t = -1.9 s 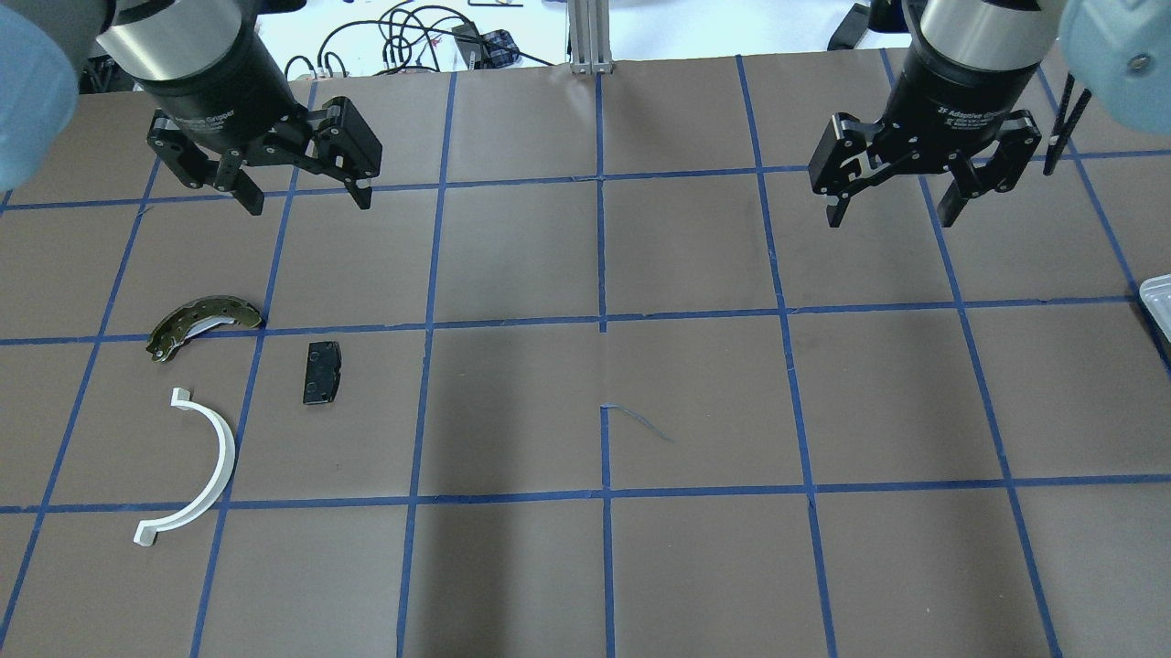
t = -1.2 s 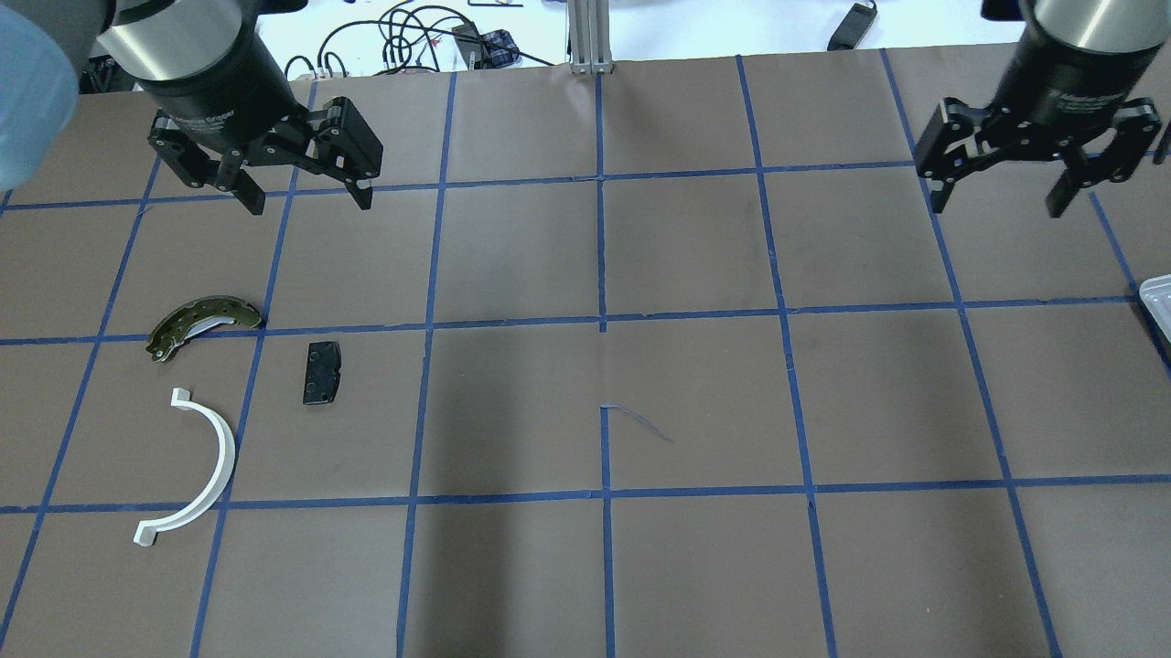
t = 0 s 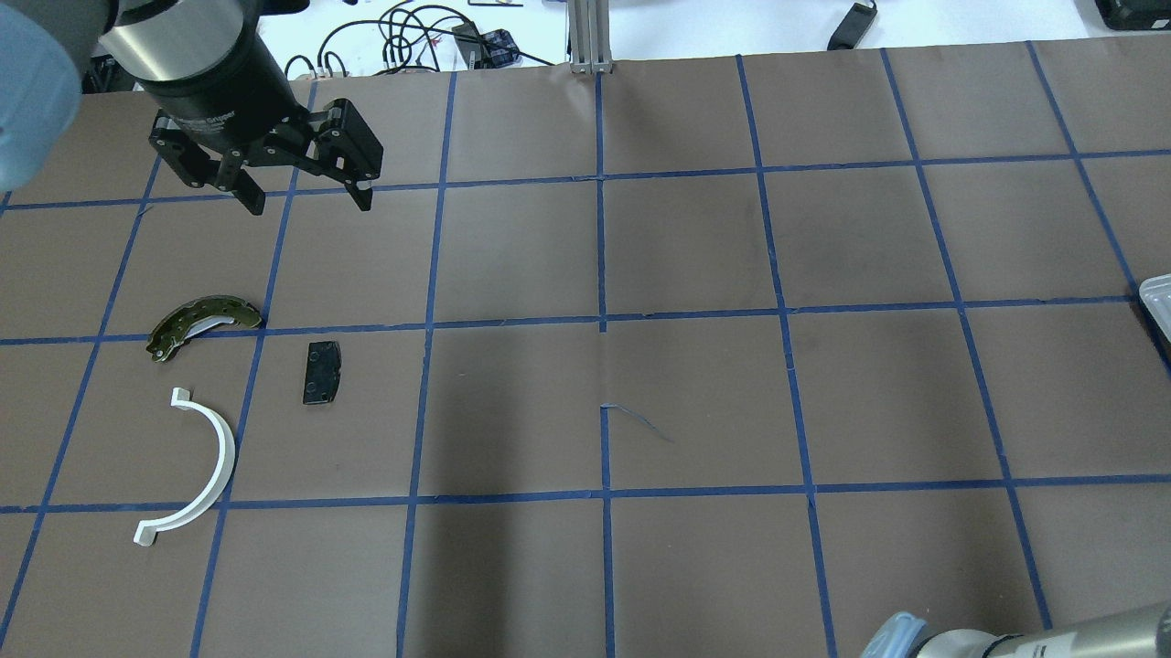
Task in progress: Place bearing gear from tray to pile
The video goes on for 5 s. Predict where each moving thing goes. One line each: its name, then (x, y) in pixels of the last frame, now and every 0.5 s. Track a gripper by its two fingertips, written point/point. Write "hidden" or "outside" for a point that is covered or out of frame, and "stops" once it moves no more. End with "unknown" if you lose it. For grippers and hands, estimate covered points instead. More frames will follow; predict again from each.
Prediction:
robot's right gripper: outside outside outside outside outside outside outside outside outside outside (1110, 261)/(1128, 258)

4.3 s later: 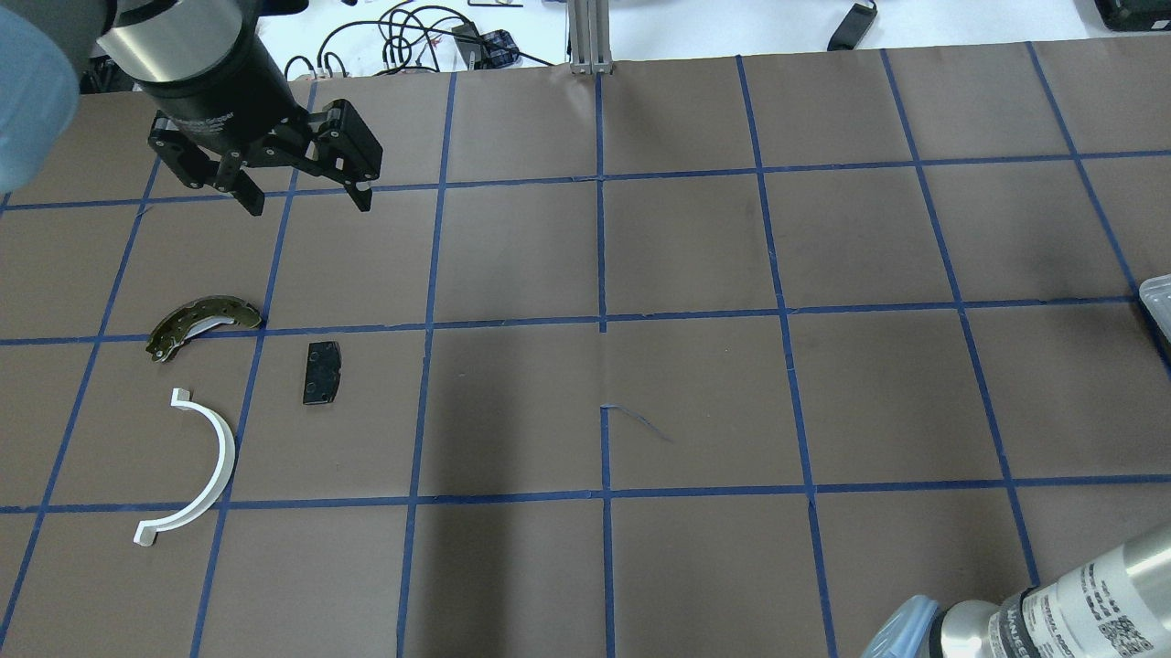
small black bearing gear: hidden hidden (922, 221) (834, 232) (690, 264) (619, 300) (595, 317) stops
robot's left gripper: (266, 208)/(364, 203) (266, 208)/(364, 203) (267, 208)/(365, 203) (267, 208)/(365, 203) (267, 208)/(365, 203) (267, 208)/(365, 203) (266, 208)/(364, 203) (257, 209)/(355, 203) (284, 246)/(373, 240) (407, 279)/(483, 273) (504, 312)/(575, 305)
robot's right gripper: outside outside (1008, 237)/(1026, 234) (810, 232)/(827, 230) (682, 270)/(699, 269) (608, 306)/(624, 305) (576, 324)/(617, 319) (637, 274)/(703, 265) (834, 219)/(906, 212) (1039, 240)/(1114, 239) outside

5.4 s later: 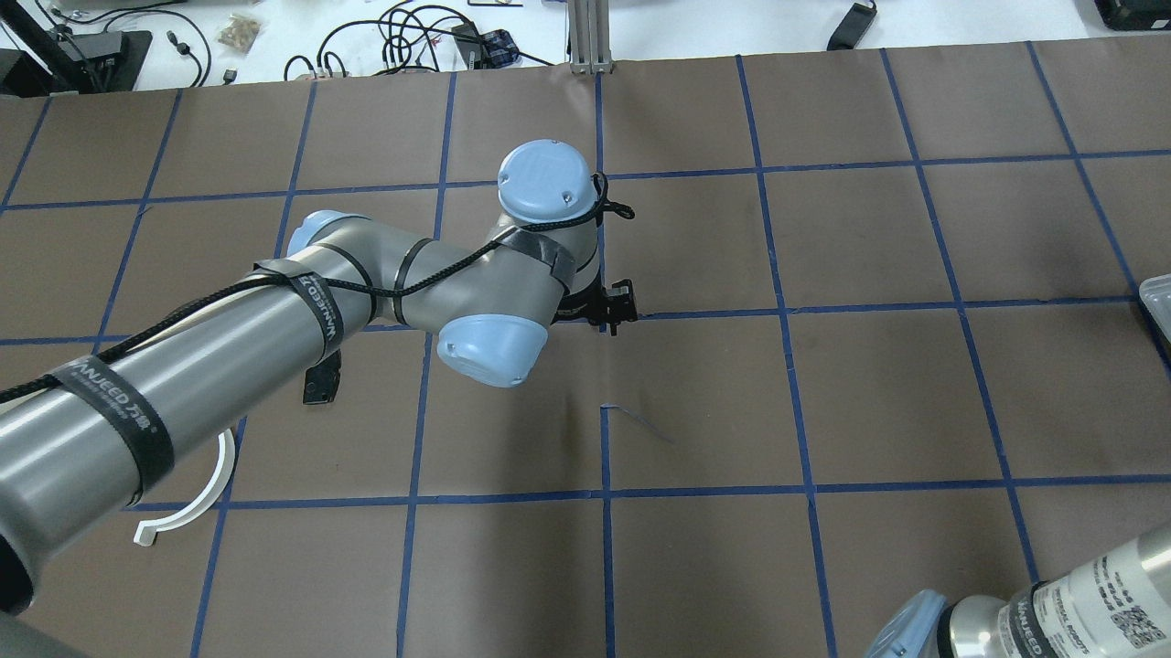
small black bearing gear: (595, 318) hidden hidden hidden (593, 314) (592, 313) (521, 293) (425, 271) (313, 309) (266, 356) (280, 378)
small black bearing gear: hidden hidden hidden hidden hidden (1138, 232) (1009, 232) (838, 234) (691, 268) (589, 322) (589, 334)
robot's left gripper: (542, 334)/(610, 328) (565, 330)/(629, 325) (572, 320)/(634, 317) (578, 318)/(627, 317) (573, 311)/(615, 310) (585, 311)/(600, 311) (552, 282)/(567, 282) (424, 267)/(440, 268) (296, 307)/(313, 309) (256, 353)/(272, 354) (256, 357)/(286, 360)
robot's right gripper: outside outside outside outside outside outside (1012, 227)/(1029, 221) (854, 241)/(870, 235) (701, 273)/(718, 268) (602, 326)/(620, 321) (577, 342)/(601, 334)

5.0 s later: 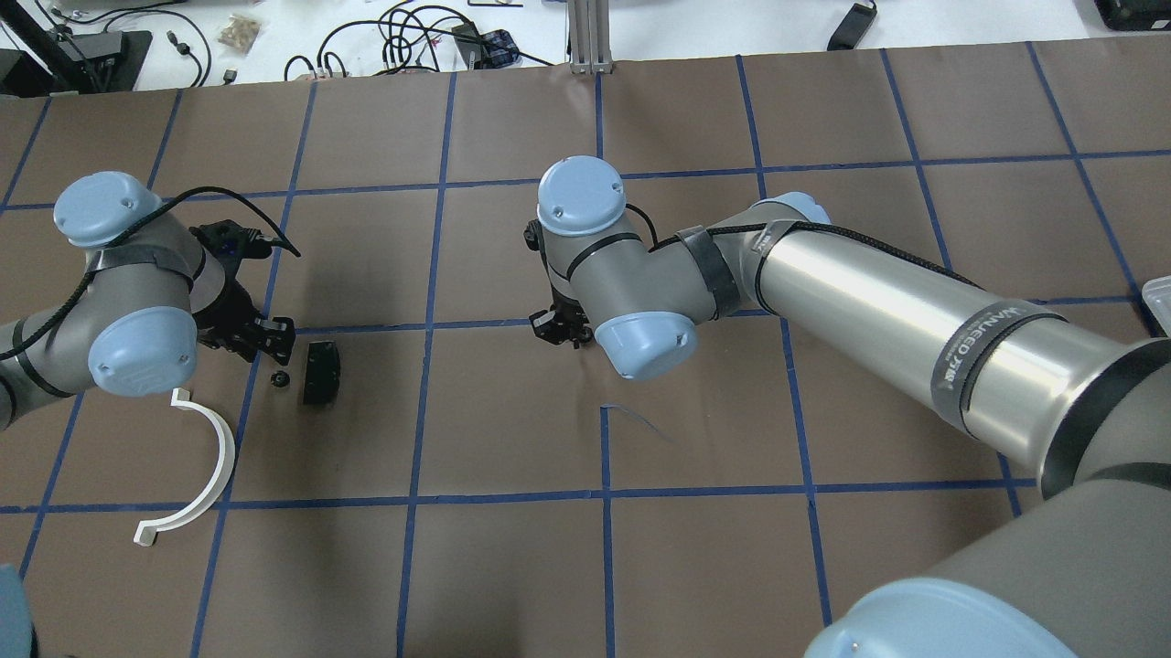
small black bearing gear: (589, 334) (589, 334) (589, 334) (589, 334) (589, 334) (589, 334) (589, 334) (585, 331) (557, 325) (467, 324) (378, 324)
robot's left gripper: (257, 357)/(286, 360) (242, 335)/(305, 339) (311, 315)/(375, 312) (440, 319)/(507, 314) (529, 339)/(594, 332) (559, 330)/(621, 327) (563, 329)/(606, 327) (575, 330)/(593, 329) (561, 315)/(577, 315) (468, 298)/(485, 300) (366, 316)/(383, 319)
robot's right gripper: (578, 342)/(600, 334) (574, 319)/(635, 299) (717, 251)/(787, 235) (854, 242)/(939, 235) (882, 231)/(981, 232) (865, 228)/(965, 228) (849, 235)/(949, 233) stops

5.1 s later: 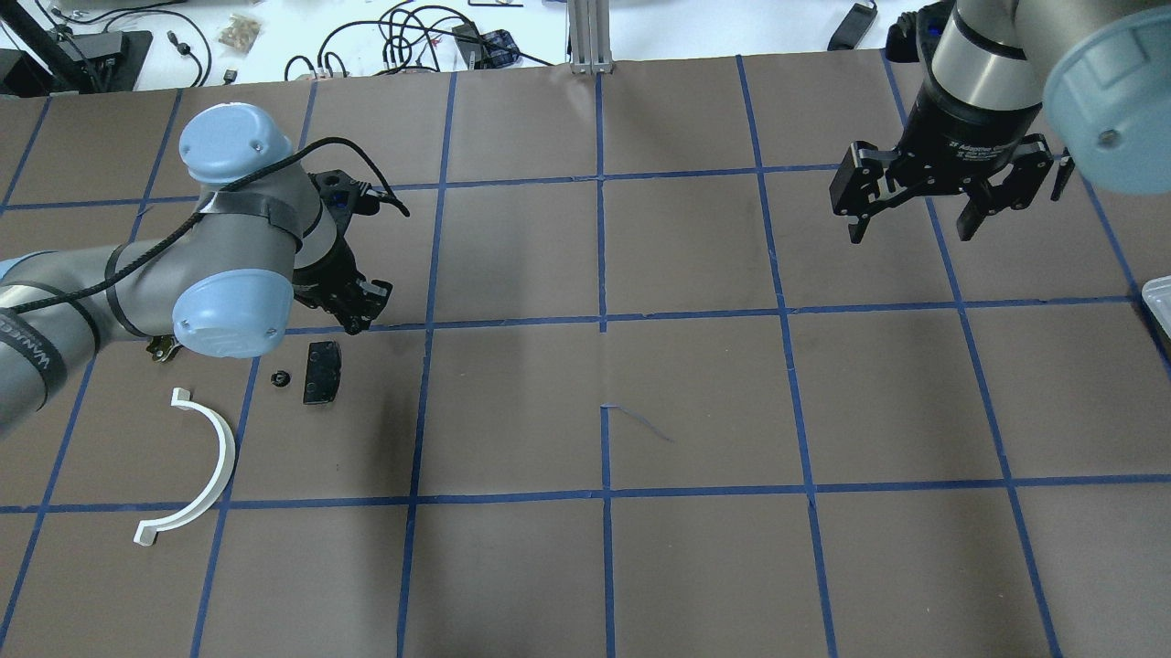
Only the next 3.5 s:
small black bearing gear: (357, 324) (317, 357) (277, 390) (263, 413) (271, 424) stops
robot's left gripper: (351, 321)/(367, 324) (292, 349)/(310, 351) (247, 392)/(264, 393) (257, 411)/(273, 412) (256, 409)/(284, 410) (231, 387)/(297, 388) (254, 311)/(330, 306) (259, 254)/(350, 249)
robot's right gripper: (857, 235)/(958, 234) (857, 236)/(958, 234) (856, 239)/(956, 237) (855, 241)/(955, 239) (856, 244)/(956, 242) (855, 242)/(955, 241) (857, 236)/(958, 234) (834, 227)/(936, 231)

